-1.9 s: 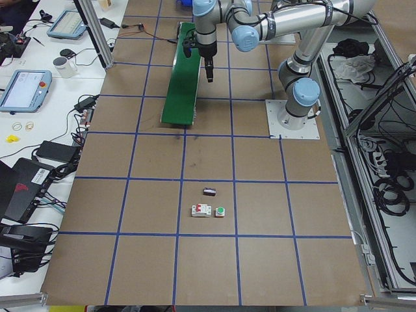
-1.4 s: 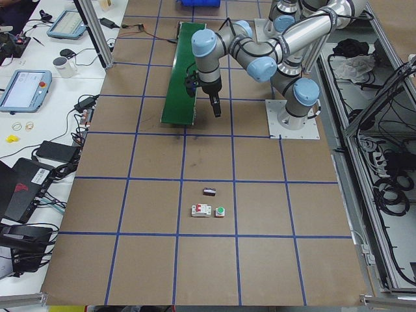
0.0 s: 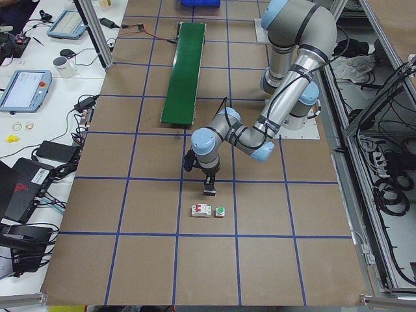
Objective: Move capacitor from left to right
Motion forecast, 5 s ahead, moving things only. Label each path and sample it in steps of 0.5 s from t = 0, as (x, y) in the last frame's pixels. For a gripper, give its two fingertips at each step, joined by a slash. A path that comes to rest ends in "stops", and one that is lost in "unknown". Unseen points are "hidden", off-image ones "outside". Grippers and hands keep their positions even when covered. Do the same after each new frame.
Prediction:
dark cylindrical capacitor: (209, 192) (209, 192) (209, 192) (209, 192) (202, 170) (192, 139) (184, 115) (181, 113) (177, 111) (177, 107) (178, 103)
robot's left gripper: (212, 187)/(216, 169) (211, 192)/(216, 175) (212, 196)/(216, 179) (212, 194)/(214, 184) (212, 192)/(214, 185) (201, 159)/(202, 153) (185, 113)/(186, 108) (179, 109)/(180, 104) (178, 113)/(179, 108) (180, 115)/(180, 105) (188, 105)/(187, 90)

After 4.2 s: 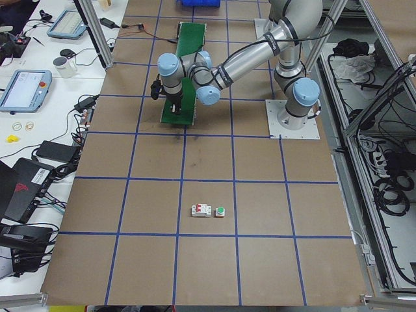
dark cylindrical capacitor: (176, 110) (177, 106) (178, 101) (180, 95) (181, 89) (182, 83) (183, 77) (184, 71) (185, 66) (186, 61) (186, 56)
robot's left gripper: (179, 114)/(180, 109) (180, 114)/(181, 102) (194, 98)/(193, 83) (209, 83)/(207, 68) (212, 75)/(210, 60) (212, 75)/(209, 61) stops
robot's right gripper: outside outside outside (197, 2)/outside (189, 17)/(190, 9) (188, 26)/(189, 19) (187, 28)/(188, 21) (187, 31)/(189, 24) (188, 33)/(189, 27) stops

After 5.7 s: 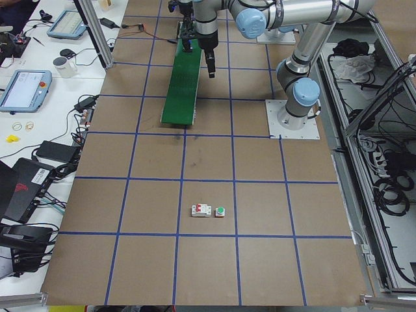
robot's left gripper: (212, 78)/(210, 64) (212, 78)/(210, 64) (212, 77)/(209, 64) (211, 74)/(207, 60) (211, 68)/(209, 55) stops
robot's right gripper: (188, 37)/(190, 29) (189, 38)/(190, 31) (189, 39)/(191, 32) (190, 39)/(191, 32) (192, 37)/(192, 33) (186, 12)/(186, 9) outside outside outside outside outside

